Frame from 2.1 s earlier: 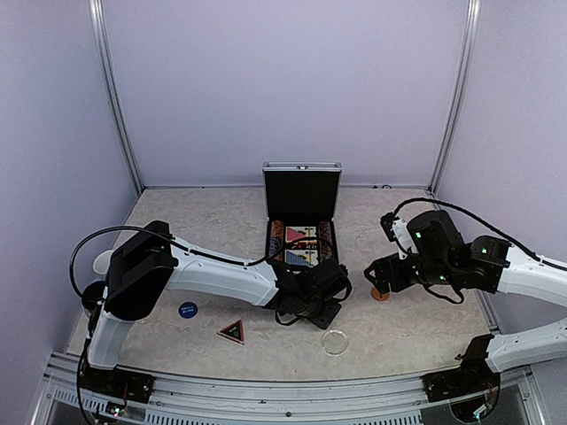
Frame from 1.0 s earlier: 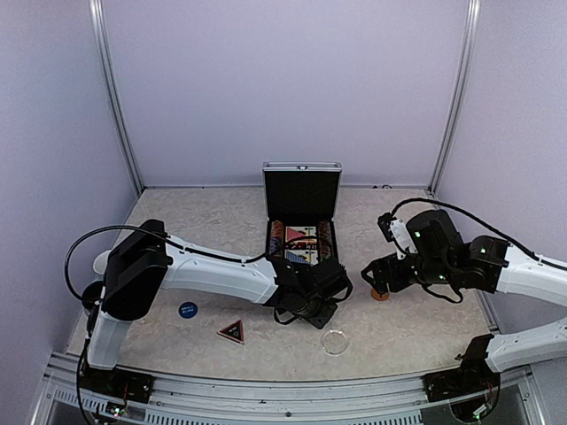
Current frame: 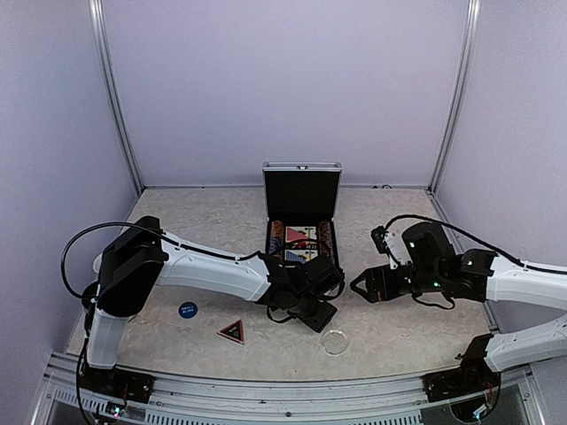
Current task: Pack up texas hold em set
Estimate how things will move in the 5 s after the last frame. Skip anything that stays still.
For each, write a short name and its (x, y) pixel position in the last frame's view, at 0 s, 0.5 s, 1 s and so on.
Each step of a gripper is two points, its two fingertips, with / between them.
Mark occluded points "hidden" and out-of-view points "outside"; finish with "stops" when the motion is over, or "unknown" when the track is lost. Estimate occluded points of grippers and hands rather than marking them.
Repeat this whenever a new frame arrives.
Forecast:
robot's left gripper: (311, 308)/(328, 321) (313, 309)/(325, 317) (315, 309)/(326, 317) (312, 310)/(323, 318) (312, 307)/(324, 315) (306, 309)/(327, 324) (310, 309)/(327, 321) (310, 310)/(323, 320) (307, 312)/(320, 321) (295, 311)/(316, 324) (294, 305)/(311, 308)
robot's right gripper: (352, 285)/(374, 279) (347, 292)/(367, 288) (344, 304)/(359, 304) (334, 304)/(347, 306) (328, 301)/(341, 303) (327, 300)/(340, 302) (328, 301)/(341, 303) (327, 302)/(339, 304) (325, 301)/(337, 303) (323, 305)/(335, 308) (314, 305)/(327, 308)

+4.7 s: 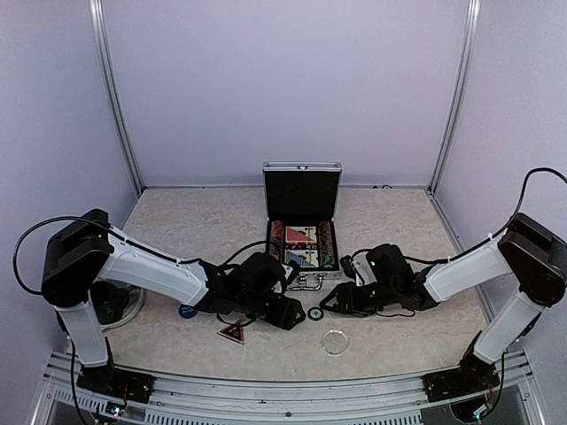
robot's left gripper: (285, 310)/(304, 318) (300, 305)/(316, 307) (299, 312)/(321, 318) (306, 308)/(330, 322) (293, 306)/(315, 320) (292, 295)/(315, 307) (292, 300)/(311, 310) (291, 301)/(310, 312) (289, 305)/(305, 314) (291, 307)/(303, 314) (291, 307)/(308, 317)
robot's right gripper: (321, 305)/(334, 308) (308, 308)/(321, 310) (319, 305)/(334, 307) (348, 287)/(364, 289) (346, 292)/(363, 292) (345, 292)/(361, 292) (341, 291)/(357, 291) (336, 289)/(353, 289) (334, 288)/(350, 288) (332, 287)/(347, 287) (326, 291)/(342, 291)

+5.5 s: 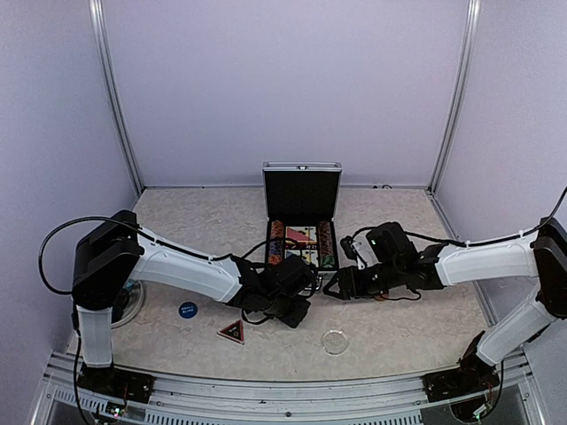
robot's left gripper: (292, 307)/(304, 315) (293, 308)/(304, 315) (295, 309)/(303, 314) (295, 309)/(304, 315) (291, 311)/(299, 317) (290, 298)/(299, 303) (286, 287)/(295, 291) (278, 273)/(306, 285) (261, 277)/(291, 290) (254, 272)/(284, 284) (252, 270)/(282, 282)
robot's right gripper: (325, 290)/(340, 290) (324, 290)/(340, 291) (325, 290)/(340, 291) (325, 290)/(340, 291) (323, 291)/(338, 291) (320, 289)/(334, 290) (329, 272)/(342, 273) (393, 239)/(417, 246) (400, 261)/(423, 266) (399, 261)/(418, 263) (395, 262)/(412, 264)

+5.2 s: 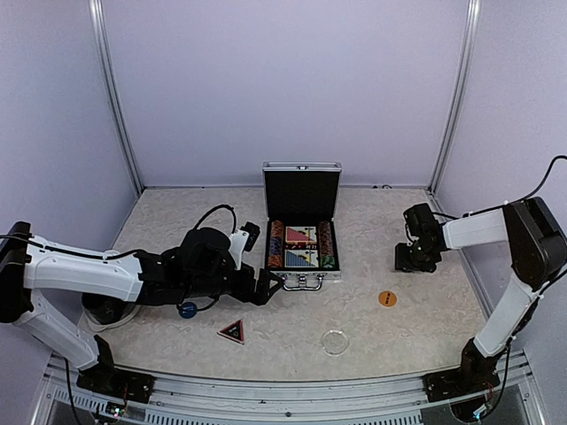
robot's left gripper: (252, 270)/(282, 282) (252, 269)/(282, 280) (251, 269)/(281, 280) (251, 269)/(281, 279) (248, 271)/(278, 281) (249, 271)/(279, 281) (249, 271)/(279, 281) (249, 271)/(279, 281) (250, 273)/(280, 283) (252, 272)/(280, 280) (261, 264)/(282, 259)
robot's right gripper: (396, 264)/(412, 265) (398, 265)/(411, 266) (393, 265)/(406, 265) (379, 250)/(394, 250) (376, 263)/(397, 262) (379, 265)/(397, 265) (379, 264)/(393, 263) (378, 264)/(391, 264) (370, 251)/(383, 250) (332, 235)/(345, 232) (309, 255)/(322, 248)

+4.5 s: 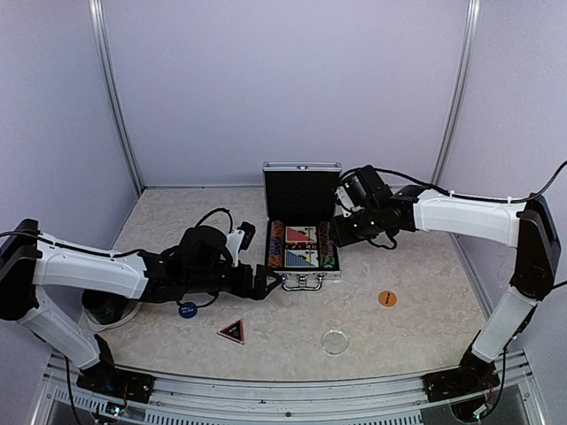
robot's left gripper: (252, 272)/(280, 279) (262, 264)/(282, 259) (270, 279)/(292, 280) (286, 272)/(308, 273) (296, 268)/(316, 269) (295, 265)/(313, 266) (299, 263)/(304, 263) (300, 262)/(300, 262) (321, 242)/(321, 242) (323, 259)/(323, 259) (322, 262)/(322, 262)
robot's right gripper: (330, 236)/(343, 232) (308, 256)/(321, 249) (303, 253)/(317, 247) (296, 253)/(310, 249) (295, 253)/(309, 249) (294, 252)/(307, 249) (293, 254)/(307, 250) (284, 253)/(315, 245) (347, 228)/(382, 223) (366, 239)/(402, 234) (370, 238)/(406, 233)

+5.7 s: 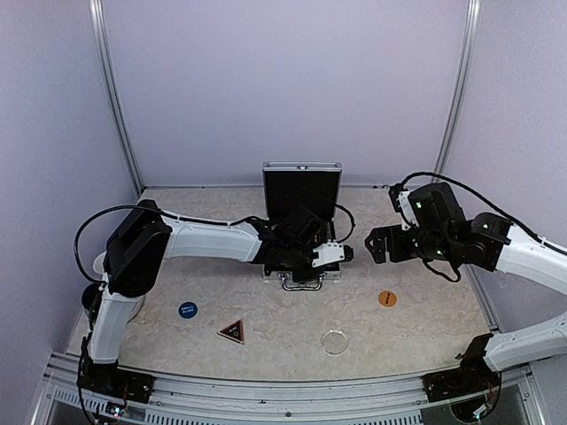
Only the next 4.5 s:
clear round disc: (334, 342) hidden hidden hidden hidden hidden hidden hidden (299, 234) (299, 234)
robot's left gripper: (321, 263)/(322, 271) (302, 226)/(318, 258) (222, 240)/(258, 259) (198, 252)/(234, 264) (197, 281)/(232, 293) (206, 313)/(240, 326) (209, 326)/(245, 340) (211, 330)/(247, 344) (210, 332)/(245, 345) (207, 329)/(242, 340)
robot's right gripper: (367, 241)/(402, 235) (346, 272)/(379, 261) (321, 342)/(350, 320) (316, 361)/(340, 338) (318, 322)/(336, 308) (283, 210)/(300, 202) (292, 229)/(309, 221) (290, 225)/(308, 217) (282, 229)/(308, 216) (310, 176)/(343, 164)

